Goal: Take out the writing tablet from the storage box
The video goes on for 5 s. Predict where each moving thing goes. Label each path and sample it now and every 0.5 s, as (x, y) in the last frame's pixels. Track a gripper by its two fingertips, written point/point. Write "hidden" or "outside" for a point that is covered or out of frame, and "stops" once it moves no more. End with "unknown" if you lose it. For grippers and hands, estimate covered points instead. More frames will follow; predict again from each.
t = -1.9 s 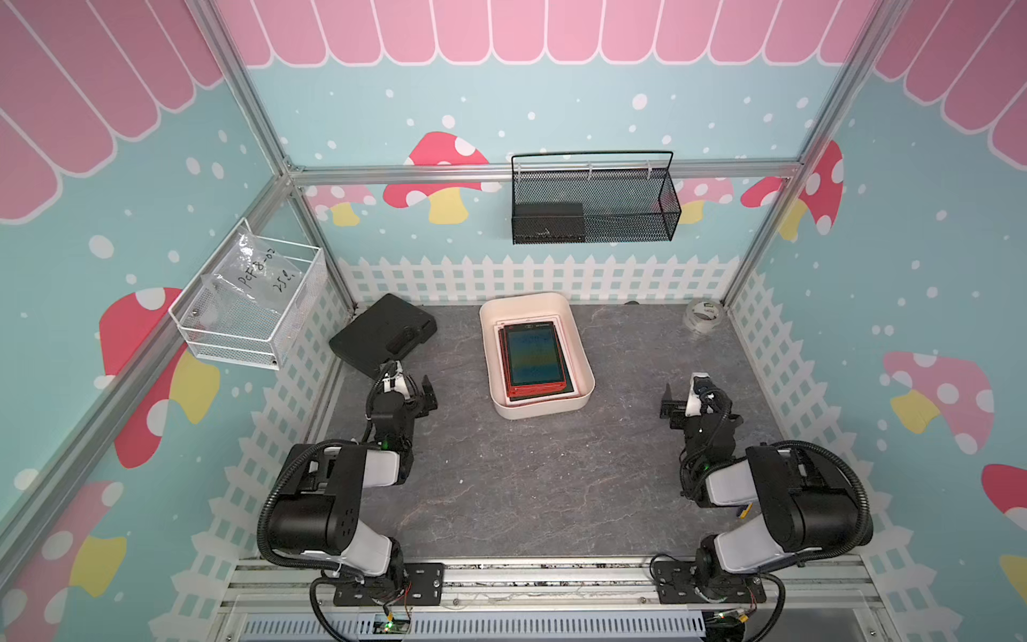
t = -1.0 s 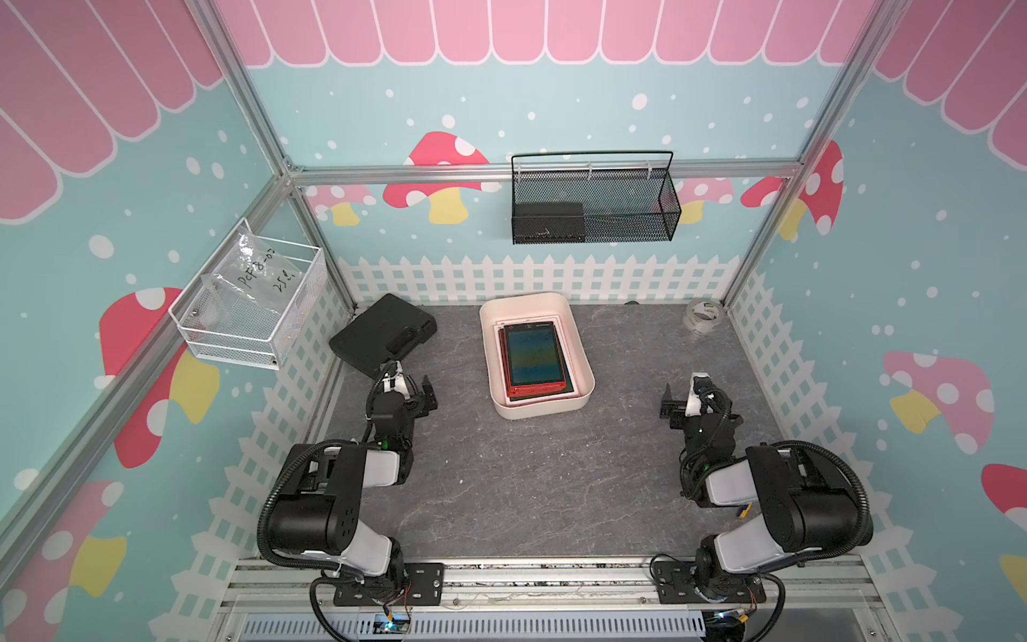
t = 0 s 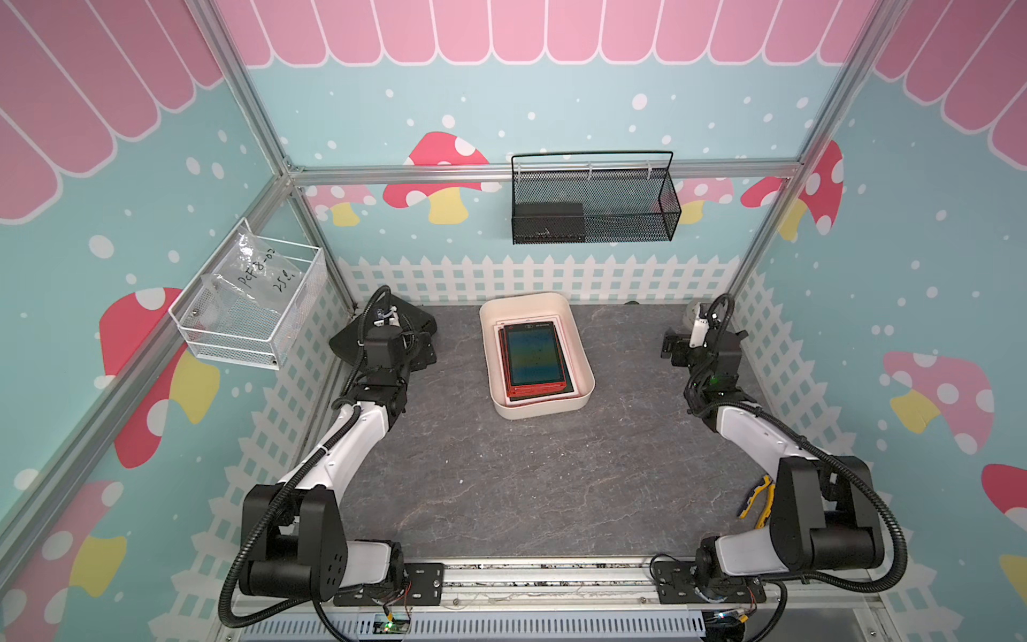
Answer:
cream storage box: (536, 355) (536, 355) (536, 355) (536, 355) (515, 362) (482, 374) (477, 376) (477, 376) (477, 376) (487, 393) (499, 414)
red tablet with teal screen: (534, 358) (534, 358) (534, 358) (534, 358) (514, 365) (483, 377) (477, 379) (478, 379) (479, 379) (486, 394) (493, 414)
robot's left gripper: (385, 344)/(425, 336) (429, 361)/(465, 352) (459, 367)/(490, 361) (470, 378)/(490, 376) (455, 386)/(472, 384) (405, 400)/(427, 394) (419, 414)/(441, 403) (430, 446)/(450, 431) (444, 441)/(460, 426) (454, 439)/(459, 434) (423, 444)/(425, 444)
robot's right gripper: (669, 329)/(712, 332) (627, 310)/(660, 314) (586, 331)/(614, 331) (579, 334)/(607, 333) (579, 339)/(606, 337) (574, 342)/(600, 338) (572, 337)/(598, 333) (571, 341)/(597, 337) (575, 355)/(602, 351) stops

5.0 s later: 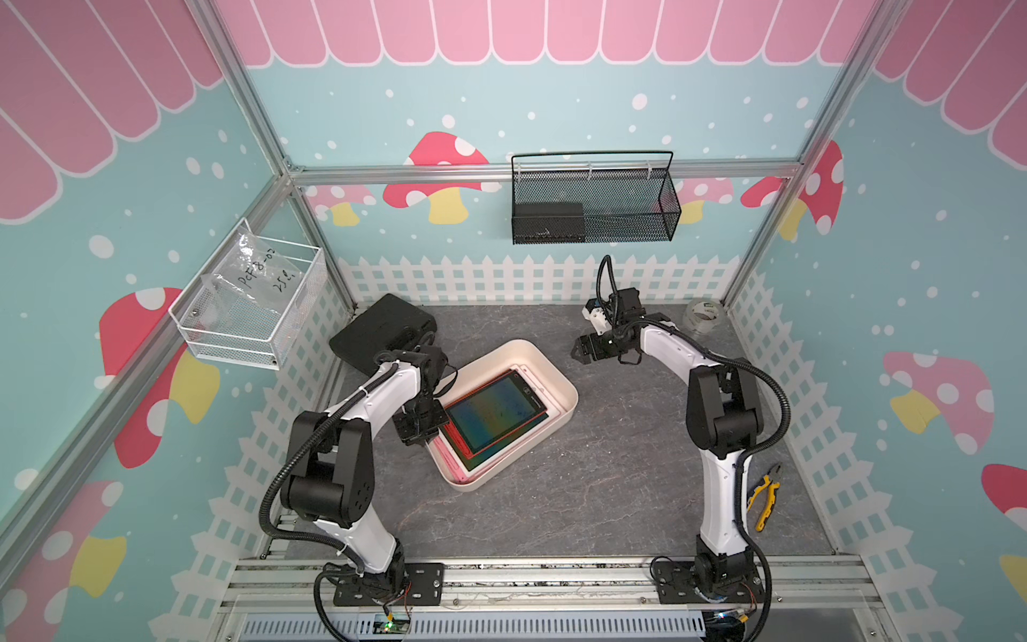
cream storage box: (499, 414) (469, 417) (449, 417) (446, 417) (446, 417) (445, 417) (441, 418) (437, 419) stops
red tablet with teal screen: (493, 414) (462, 417) (449, 416) (446, 417) (446, 417) (445, 417) (442, 418) (437, 419) stops
robot's left gripper: (423, 444)/(425, 444) (386, 426)/(387, 426) (357, 416)/(369, 415) (363, 406)/(377, 402) (406, 431)/(420, 422) (393, 430)/(407, 422) (391, 432)/(405, 424) (390, 431)/(404, 423) (382, 433)/(396, 427) stops
robot's right gripper: (573, 355)/(598, 349) (553, 357)/(576, 351) (527, 375)/(548, 369) (517, 383)/(536, 378) (514, 388)/(532, 384) (509, 395)/(527, 391) (499, 411)/(517, 405) (492, 409)/(510, 404) stops

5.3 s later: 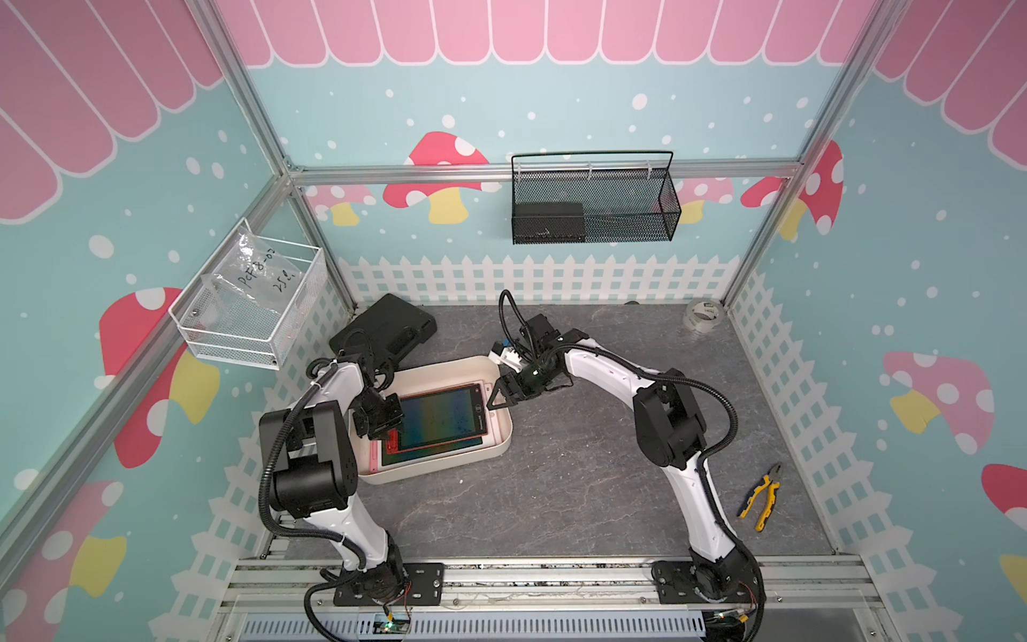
cream storage box: (432, 419) (432, 419) (432, 419) (432, 419) (432, 419) (437, 418) (442, 417) (445, 415) (447, 412) stops
red tablet with teal screen: (435, 417) (443, 414) (451, 412) (451, 411) (452, 411) (458, 406) (463, 401) (465, 398) (466, 394) (468, 391) (470, 387)
red tablet with black screen: hidden (441, 417) (448, 416) (448, 416) (448, 416) (454, 413) (459, 410) (460, 408) (461, 405) stops
robot's left gripper: (390, 437)/(402, 432) (400, 435)/(411, 429) (408, 433)/(419, 428) (410, 431)/(421, 427) (411, 433)/(422, 428) (422, 424)/(433, 418) (423, 424)/(433, 419) (426, 416)/(432, 412) (428, 410)/(435, 406) (431, 404)/(436, 400) (431, 398)/(436, 395)
robot's right gripper: (489, 408)/(506, 402) (488, 407)/(505, 402) (488, 406)/(505, 402) (488, 407)/(504, 402) (488, 407)/(504, 402) (495, 400)/(512, 397) (496, 400)/(513, 396) (498, 397)/(515, 394) (500, 395)/(518, 392) stops

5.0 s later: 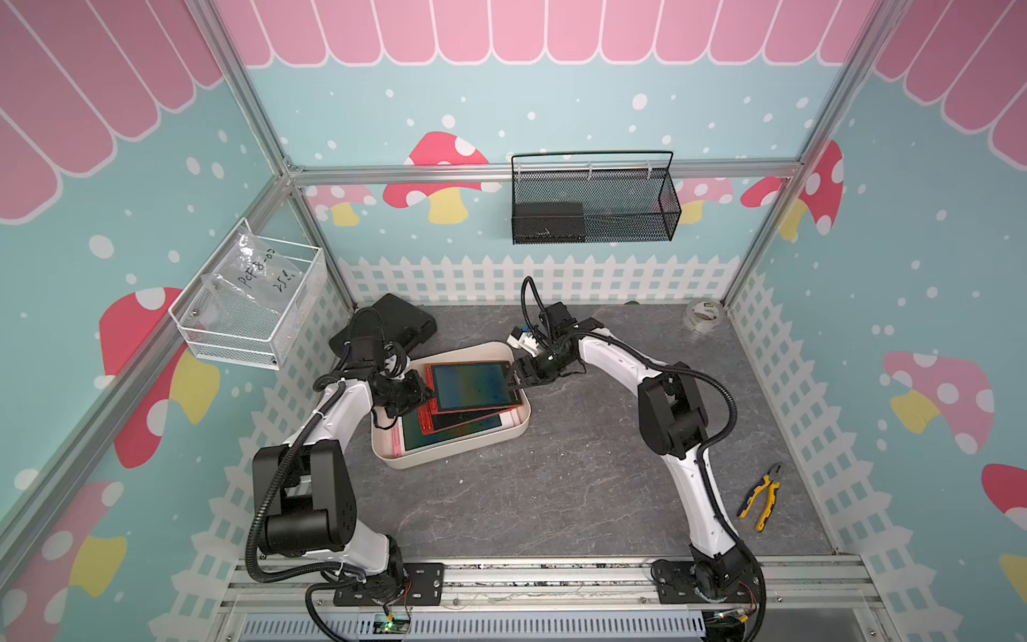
cream storage box: (449, 404) (429, 408) stops
red tablet with teal screen: (470, 387) (461, 380) (458, 380) (455, 381) (453, 382) (447, 379) (446, 362) (464, 341) (487, 336) (504, 333) (520, 337)
red tablet with black screen: (464, 398) (442, 403) (436, 404) stops
robot's left gripper: (431, 398)/(436, 395) (454, 386)/(457, 383) (448, 389)/(453, 385) (438, 393)/(444, 389) (435, 390)/(436, 390) (432, 389)/(433, 388) (430, 371)/(431, 371) (446, 348)/(447, 347) (494, 349)/(494, 349) (503, 345)/(504, 344) (523, 344)/(524, 343)
robot's right gripper: (502, 389)/(518, 387) (488, 393)/(501, 391) (488, 394)/(500, 392) (488, 393)/(499, 393) (489, 391)/(499, 391) (497, 387)/(508, 387) (511, 384)/(527, 385) (542, 367)/(561, 373) (546, 359)/(557, 371) (547, 351)/(554, 365) (546, 345)/(549, 359)

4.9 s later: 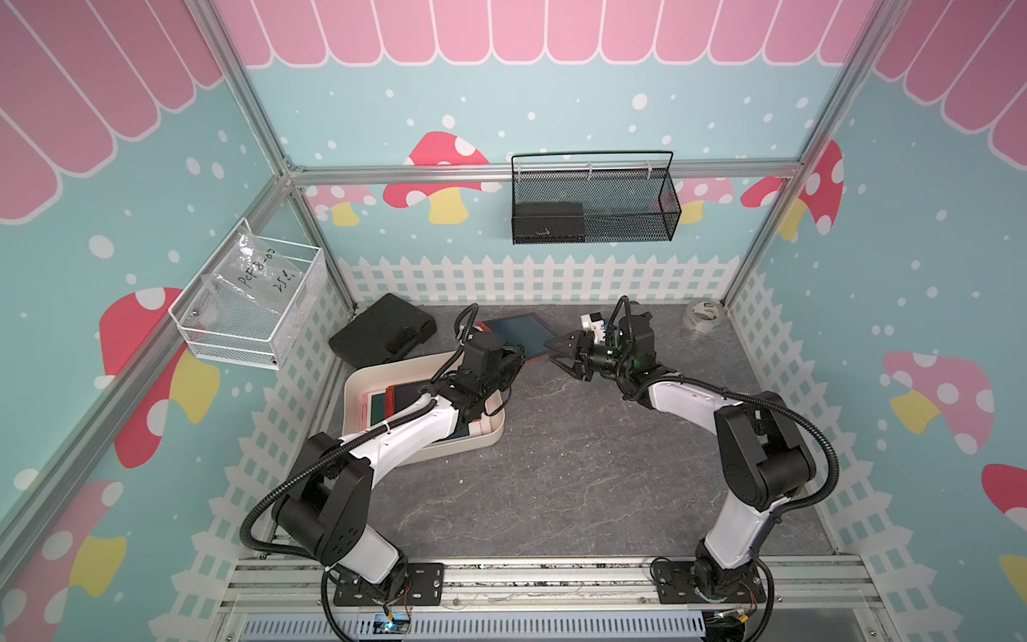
red tablet with teal screen: (518, 337) (524, 334) (530, 332) (536, 329) (542, 327) (543, 325) (543, 328) (544, 346) stops
robot's left gripper: (522, 348)/(523, 347) (529, 343)/(529, 342) (535, 343)/(535, 342) (537, 346)/(538, 342) (537, 360)/(542, 349) (496, 360)/(501, 349) (446, 357)/(453, 345) (423, 363)/(431, 351) (425, 363)/(433, 351) (429, 369)/(436, 357) (407, 384)/(416, 370)
robot's right gripper: (546, 343)/(549, 357) (546, 345)/(549, 360) (545, 337)/(547, 349) (547, 332)/(547, 338) (552, 332)/(553, 335) (558, 330)/(559, 332) (551, 328)/(552, 329) (555, 349)/(556, 351) (559, 352)/(563, 356) (565, 343)/(575, 351) (581, 337)/(597, 344)

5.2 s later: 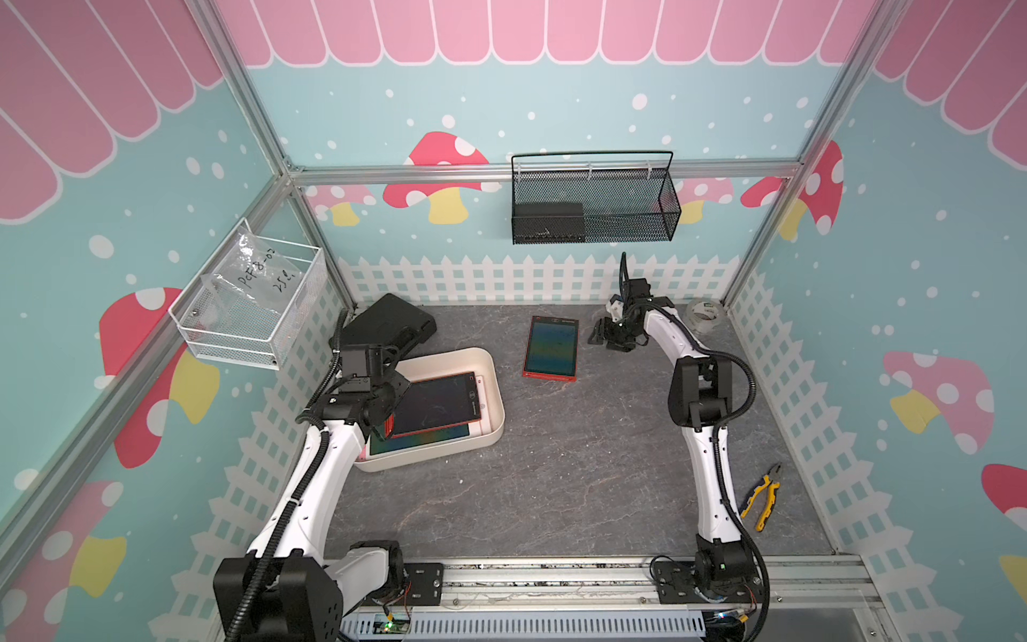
red tablet with black screen: (433, 404) (433, 404) (433, 404) (433, 404) (433, 404) (433, 404) (441, 402) (448, 399) (454, 395) stops
robot's left gripper: (389, 396)/(400, 381) (379, 417)/(391, 404) (382, 415)/(394, 403) (386, 415)/(399, 404) (385, 417)/(397, 407) (386, 421)/(399, 411) (394, 417)/(406, 408) (406, 415)/(418, 406) (414, 413)/(425, 405) (419, 408)/(430, 400) (423, 405)/(431, 398)
robot's right gripper: (590, 341)/(608, 347) (559, 346)/(576, 348) (519, 360)/(535, 361) (514, 367)/(529, 369) (511, 368)/(526, 370) (508, 370)/(522, 372) (503, 377)/(516, 379) (499, 378)/(512, 381) (492, 387)/(505, 389) (496, 384)/(509, 387) (498, 381)/(511, 384)

